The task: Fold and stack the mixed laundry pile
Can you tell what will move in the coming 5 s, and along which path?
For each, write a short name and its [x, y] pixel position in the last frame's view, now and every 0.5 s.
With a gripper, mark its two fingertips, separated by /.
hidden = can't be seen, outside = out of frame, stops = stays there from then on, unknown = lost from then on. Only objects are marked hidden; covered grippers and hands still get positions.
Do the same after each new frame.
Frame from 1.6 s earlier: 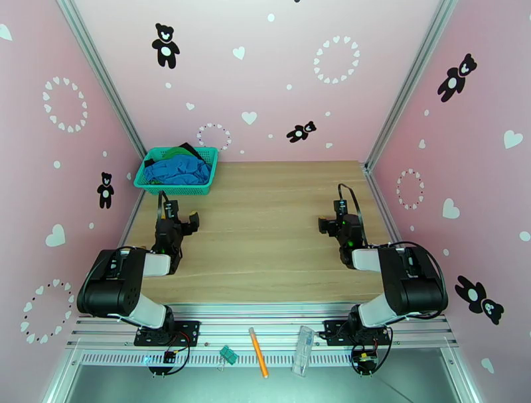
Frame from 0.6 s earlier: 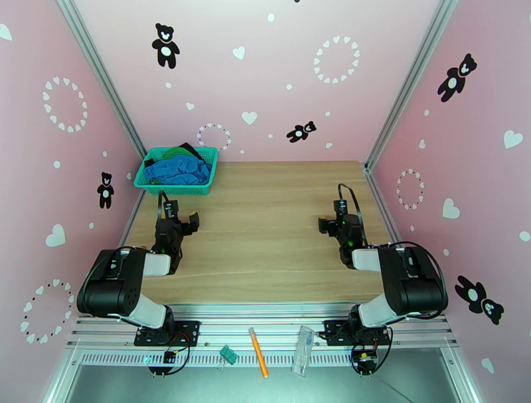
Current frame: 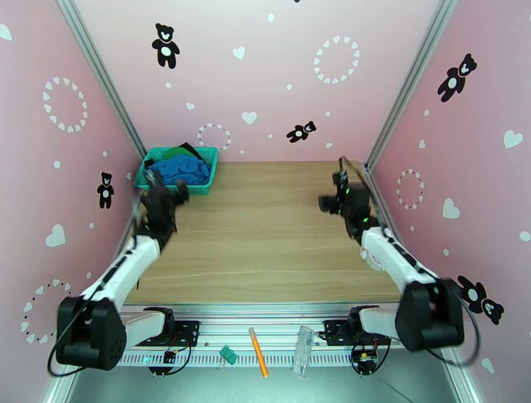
blue t-shirt: [178, 170] [178, 170] [178, 171] [193, 179] [220, 192] [241, 209] [247, 216] [247, 215] [254, 216] [280, 224] [281, 225]
left gripper: [150, 182]/[181, 181] [160, 177]/[180, 177] [170, 173]/[179, 173] [186, 160]/[191, 161] [206, 140]/[211, 142] [239, 157]/[244, 158] [253, 171]/[258, 172] [245, 169]/[251, 170] [236, 177]/[246, 179] [228, 217]/[252, 219] [214, 228]/[234, 230]
right gripper: [321, 198]/[353, 197] [313, 199]/[346, 198] [306, 200]/[339, 199] [308, 192]/[340, 201] [317, 179]/[345, 202] [308, 194]/[342, 206] [277, 214]/[305, 205] [268, 206]/[280, 195] [283, 186]/[286, 184] [315, 177]/[319, 175] [318, 179]/[322, 177]

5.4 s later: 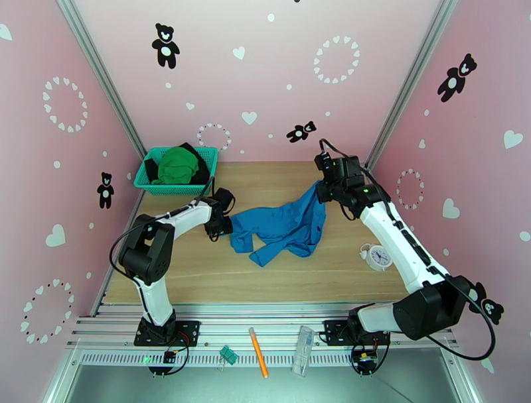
blue t-shirt: [281, 226] [281, 227] [277, 203] [273, 179] [269, 155] [286, 161] [274, 233] [272, 201] [279, 162] [275, 177] [268, 198]
left gripper: [211, 231]/[228, 231] [218, 231]/[222, 231] [209, 193]/[212, 194] [199, 155]/[202, 157] [189, 117]/[192, 119] [193, 134]/[196, 138] [179, 155]/[183, 160] [210, 142]/[212, 145] [217, 136]/[220, 140] [212, 167]/[217, 169] [197, 209]/[207, 205]
right gripper: [318, 182]/[321, 181] [316, 188]/[319, 187] [324, 159]/[328, 158] [333, 130]/[337, 129] [341, 101]/[345, 100] [353, 134]/[358, 132] [368, 163]/[373, 160] [333, 138]/[337, 136] [327, 134]/[332, 132] [324, 176]/[332, 174] [317, 222]/[334, 220]

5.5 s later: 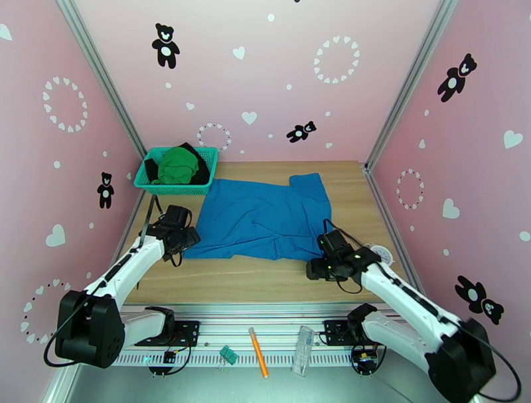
blue t-shirt: [262, 220] [264, 219] [266, 218] [269, 218] [272, 216] [273, 216] [271, 218] [269, 219] stops
left gripper: [183, 251]/[197, 241] [181, 244]/[197, 233] [180, 236]/[197, 225] [186, 228]/[205, 219] [203, 218]/[223, 213] [220, 211]/[236, 207] [228, 206]/[235, 205] stops
right gripper: [309, 268]/[337, 266] [317, 245]/[336, 244] [325, 222]/[336, 222] [328, 211]/[337, 212] [323, 218]/[341, 221] [318, 232]/[336, 235] [316, 246]/[324, 247] [318, 252]/[322, 253] [321, 254]/[325, 255] [321, 255]/[333, 257] [325, 258]/[330, 259]

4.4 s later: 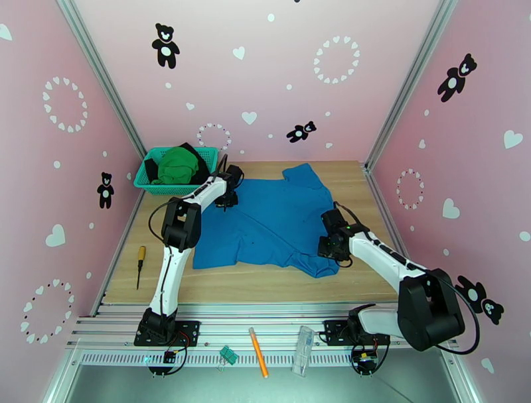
left gripper: [227, 206]/[231, 205] [227, 206]/[231, 205] [222, 206]/[233, 206] [212, 208]/[239, 207] [207, 202]/[236, 201] [193, 225]/[222, 221] [186, 262]/[206, 253] [191, 257]/[204, 250] [196, 251]/[203, 247] [198, 250]/[201, 247] [195, 255]/[198, 252]
right gripper: [320, 255]/[334, 257] [324, 258]/[329, 259] [327, 257]/[331, 258] [328, 258]/[332, 259] [328, 260]/[332, 261] [333, 253]/[337, 254] [334, 256]/[338, 257] [334, 249]/[338, 250] [334, 242]/[338, 243] stops

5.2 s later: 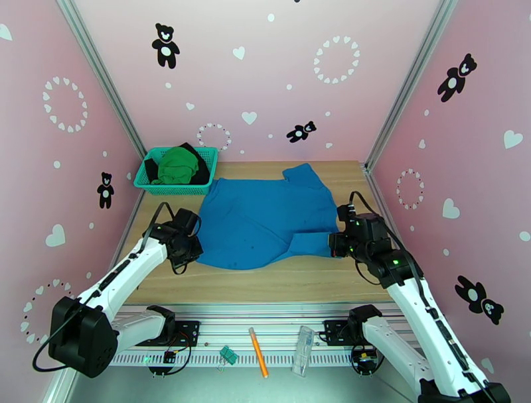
left gripper: [194, 256]/[197, 254] [197, 243]/[200, 241] [200, 228]/[203, 226] [202, 228]/[205, 226] [200, 232]/[209, 227] [196, 239]/[215, 228] [196, 239]/[218, 229] stops
right gripper: [336, 239]/[340, 240] [334, 226]/[338, 226] [329, 208]/[333, 208] [326, 211]/[331, 211] [323, 212]/[333, 212] [317, 212]/[338, 212] [313, 216]/[336, 216] [308, 222]/[332, 223] [302, 225]/[325, 227] [292, 222]/[314, 225] [292, 221]/[308, 224]

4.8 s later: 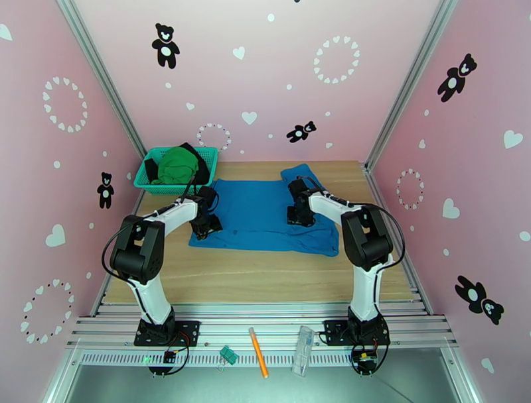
blue t-shirt: [268, 214] [268, 214] [268, 214] [268, 213] [268, 213] [268, 214] [268, 215] [268, 215] [269, 217] [273, 222] [277, 226]
left gripper: [199, 237]/[220, 228] [200, 237]/[221, 228] [201, 238]/[222, 229] [202, 239]/[222, 230] [201, 241]/[221, 232] [201, 242]/[220, 235] [202, 244]/[222, 237] [202, 244]/[226, 236] [202, 245]/[226, 237] [206, 249]/[228, 242] [211, 253]/[230, 248]
right gripper: [290, 221]/[311, 224] [295, 221]/[300, 223] [290, 220]/[295, 221] [286, 216]/[291, 217] [300, 238]/[316, 239] [309, 251]/[330, 254] [314, 254]/[335, 258] [314, 238]/[333, 242] [311, 243]/[330, 248] [313, 252]/[332, 258] [317, 260]/[335, 265]

